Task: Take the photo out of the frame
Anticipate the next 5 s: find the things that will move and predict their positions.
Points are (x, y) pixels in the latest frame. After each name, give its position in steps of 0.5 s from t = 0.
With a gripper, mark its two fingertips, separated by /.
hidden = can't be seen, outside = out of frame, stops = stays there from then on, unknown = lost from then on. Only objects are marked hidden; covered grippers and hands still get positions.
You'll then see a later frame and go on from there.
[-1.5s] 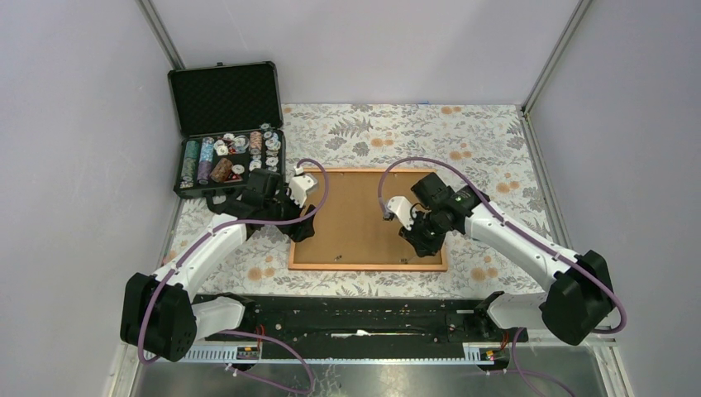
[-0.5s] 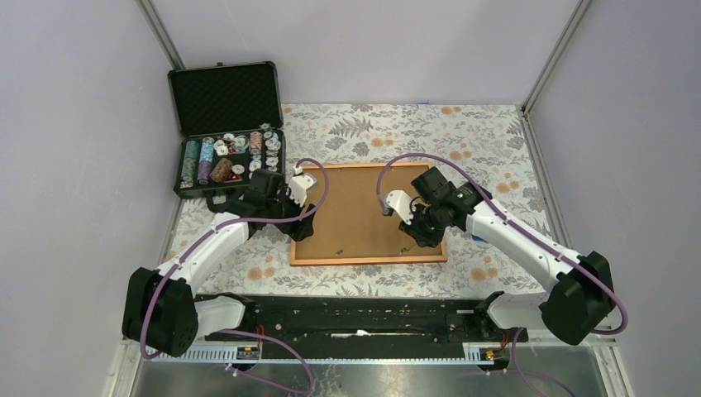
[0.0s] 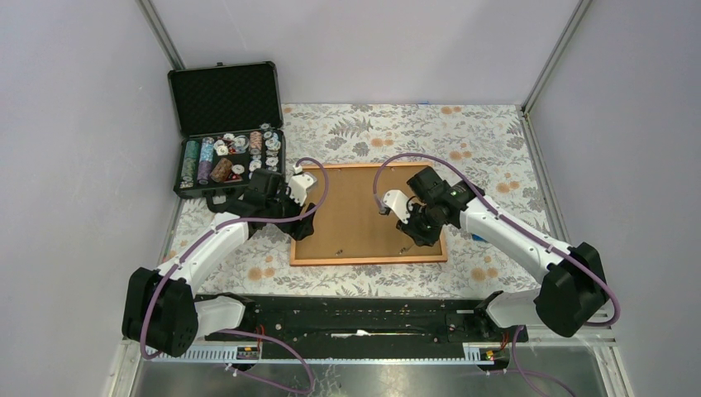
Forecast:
orange-handled screwdriver: (416, 241) (415, 240) (414, 239) (401, 228) (372, 241) (357, 243) (352, 240) (348, 237) (351, 234) (357, 230) (395, 222)
robot's left gripper: (298, 218)/(313, 231) (298, 218)/(313, 231) (298, 217)/(313, 231) (291, 216)/(308, 227) (280, 216)/(298, 225) stops
robot's right gripper: (418, 244)/(419, 239) (417, 243)/(418, 238) (413, 241)/(415, 237) (398, 223)/(400, 218) (367, 243)/(368, 238) (356, 246)/(357, 241) (353, 241)/(354, 236) (349, 239)/(350, 234) (345, 238)/(345, 234) (352, 222)/(353, 218) (393, 224)/(395, 219)

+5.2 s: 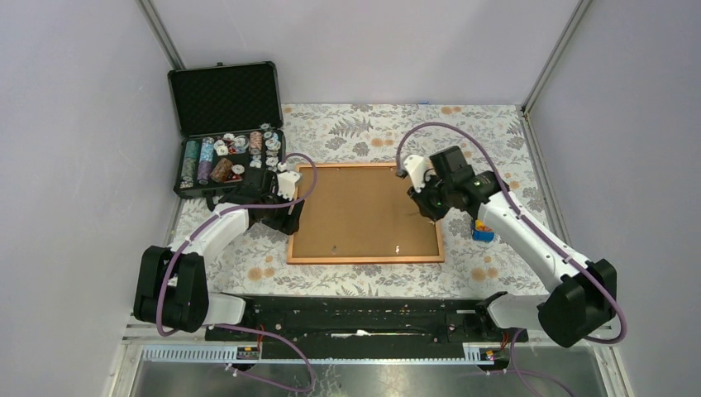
orange-handled screwdriver: (427, 216) (442, 215) (441, 216) (439, 216) (439, 218) (439, 222) (436, 228) (437, 230) (437, 230) (433, 228) (427, 225)
robot's right gripper: (422, 213)/(425, 209) (440, 213)/(444, 209) (438, 215)/(442, 211) (438, 216)/(441, 212) (437, 219)/(441, 215) (437, 225)/(440, 221) (435, 230)/(438, 226) (437, 234)/(440, 229) (435, 233)/(438, 229) (434, 232)/(438, 228) (424, 224)/(427, 220)

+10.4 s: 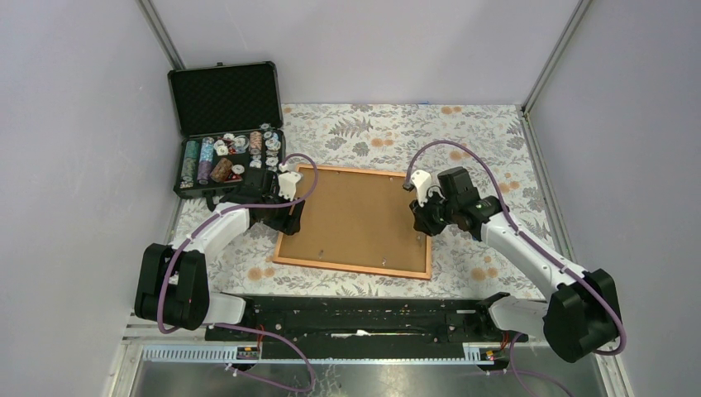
wooden picture frame: (357, 220) (357, 220) (358, 218) (358, 218) (358, 219) (363, 220) (369, 222) (373, 212) (373, 202) stops
orange-handled screwdriver: (419, 231) (418, 225) (420, 218) (433, 197) (444, 180) stops
robot's left gripper: (282, 220)/(299, 228) (282, 220)/(299, 229) (282, 220)/(299, 228) (310, 222)/(321, 243) (354, 252)/(355, 274) (363, 267)/(362, 272) (353, 282)/(350, 285) (337, 245)/(334, 247) (338, 195)/(333, 213) (317, 204)/(337, 210) (309, 217)/(328, 217)
robot's right gripper: (415, 227)/(418, 223) (412, 219)/(416, 216) (410, 213)/(414, 209) (410, 178)/(414, 175) (441, 172)/(445, 170) stops

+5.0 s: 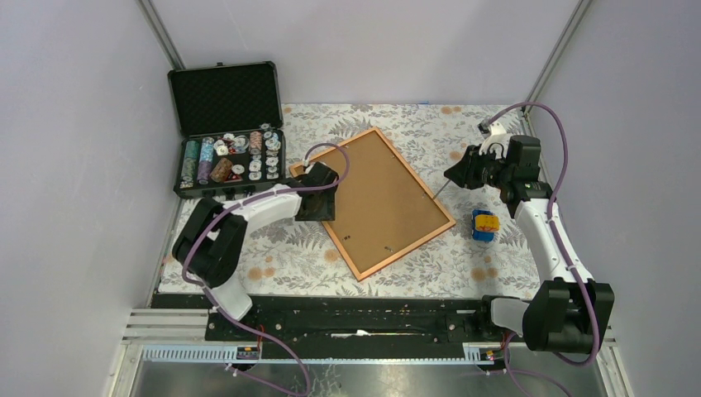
wooden picture frame: (372, 202) (379, 199) (373, 201) (357, 205) stops
orange-handled screwdriver: (448, 182) (448, 184) (447, 185) (446, 185) (442, 186) (415, 185) (390, 184) (383, 199) (383, 205) (386, 209) (401, 204)
robot's left gripper: (309, 218)/(328, 217) (323, 208)/(331, 208) (312, 203)/(319, 205) (300, 199)/(306, 202) (298, 196)/(303, 200) (321, 161)/(340, 182) (376, 199)/(386, 219) (378, 219)/(378, 219) (376, 226)/(376, 226) (378, 230)/(378, 230) (330, 194)/(346, 216)
robot's right gripper: (446, 172)/(450, 171) (446, 173)/(450, 172) (445, 175)/(449, 174) (443, 176)/(447, 175) (441, 177)/(445, 176) (417, 175)/(419, 174) (381, 178)/(383, 177) (383, 190)/(388, 185) (388, 206)/(392, 202) (387, 206)/(389, 204) (400, 200)/(403, 198)

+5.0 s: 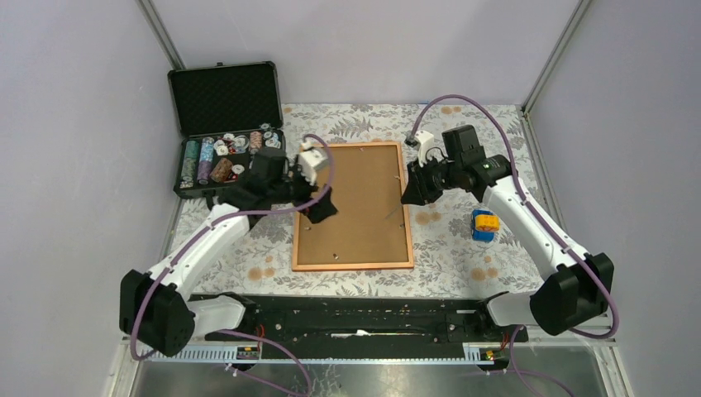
wooden picture frame: (353, 205) (353, 205) (353, 205) (353, 205) (353, 205) (353, 205) (353, 205) (353, 205) (356, 207) (364, 210) (370, 217)
orange-handled screwdriver: (402, 204) (417, 212) (415, 215) (412, 219) (408, 218) (405, 215) (403, 211) (402, 210) (405, 204) (421, 194) (423, 194)
robot's left gripper: (321, 190)/(339, 211) (288, 202)/(309, 214) (286, 209)/(306, 217) (290, 210)/(306, 216) (292, 210)/(307, 216) (295, 211)/(307, 216) (296, 212)/(307, 216) (297, 212)/(306, 216) (301, 210)/(307, 213) (312, 206)/(317, 210) (318, 203)/(322, 208)
robot's right gripper: (402, 200)/(405, 198) (415, 208)/(419, 205) (412, 215)/(415, 212) (408, 217)/(412, 214) (406, 216)/(410, 212) (403, 213)/(407, 209) (399, 209)/(402, 206) (397, 208)/(400, 205) (399, 197)/(402, 193) (417, 188)/(421, 185) (419, 187)/(423, 184)

